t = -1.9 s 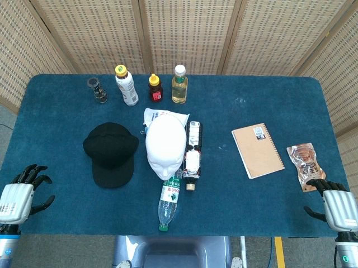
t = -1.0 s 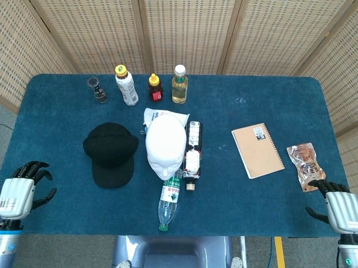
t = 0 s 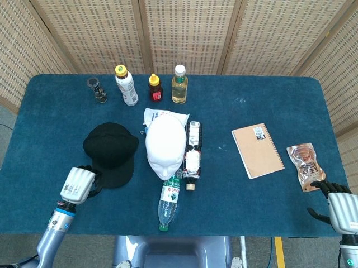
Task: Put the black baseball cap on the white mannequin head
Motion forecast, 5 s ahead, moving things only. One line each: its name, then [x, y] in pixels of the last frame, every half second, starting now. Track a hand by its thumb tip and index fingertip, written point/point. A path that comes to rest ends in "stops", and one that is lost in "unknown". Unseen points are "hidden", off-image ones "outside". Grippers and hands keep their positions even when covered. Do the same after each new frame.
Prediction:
black baseball cap: [111, 154] [111, 154] [111, 154] [111, 154] [111, 152] [112, 139] [112, 129] [112, 122] [112, 120] [111, 119] [106, 118]
left robot hand: [101, 187]/[98, 176] [107, 189]/[105, 179] [111, 190]/[109, 180] [114, 188]/[111, 179] [115, 185]/[112, 175] [116, 170]/[114, 156] [113, 155]/[110, 142] [111, 145]/[109, 132] [110, 143]/[108, 130] [107, 143]/[105, 130] [101, 137]/[99, 128]
right robot hand: [308, 209]/[310, 184] [308, 209]/[310, 185] [310, 209]/[313, 185] [312, 209]/[315, 185] [314, 208]/[317, 184] [317, 206]/[321, 183] stops

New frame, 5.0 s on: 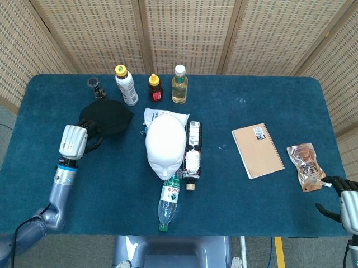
black baseball cap: [106, 118] [112, 109] [130, 99] [159, 103] [170, 112] [169, 124] [166, 130] [164, 137] [164, 140] [163, 143] [162, 143]
left robot hand: [101, 137]/[99, 128] [102, 127]/[98, 118] [119, 119]/[116, 111] [147, 125]/[146, 116] [158, 136]/[158, 129] [158, 150]/[159, 145] [149, 156]/[150, 149] [148, 164]/[150, 158] [145, 167]/[148, 160] [139, 169]/[147, 154] [129, 167]/[141, 145]

